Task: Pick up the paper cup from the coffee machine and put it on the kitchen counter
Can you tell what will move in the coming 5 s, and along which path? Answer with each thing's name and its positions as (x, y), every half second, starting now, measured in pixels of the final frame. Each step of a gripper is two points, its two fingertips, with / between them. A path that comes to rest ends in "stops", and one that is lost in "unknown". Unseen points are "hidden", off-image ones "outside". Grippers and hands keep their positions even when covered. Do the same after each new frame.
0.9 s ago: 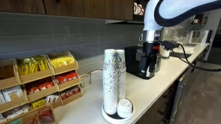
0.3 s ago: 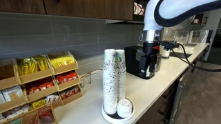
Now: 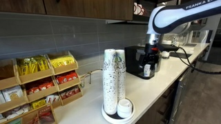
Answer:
gripper: (151, 70)/(143, 72) (155, 69)/(145, 68) (156, 70)/(146, 68) (160, 72)/(150, 70) (159, 73)/(151, 69) (157, 73)/(149, 67) (155, 72)/(149, 66) (155, 72)/(148, 66) (154, 74)/(148, 67) (153, 74)/(148, 67) (152, 73)/(149, 68)

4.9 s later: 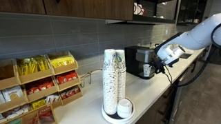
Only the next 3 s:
patterned white paper cup: (147, 70) (147, 69) (146, 68) (148, 74) (150, 79) stops
gripper: (152, 73)/(149, 68) (150, 70)/(149, 69) (150, 69)/(150, 69) (153, 73)/(153, 73) (155, 77)/(154, 76) (159, 73)/(152, 71) (166, 66)/(157, 65)

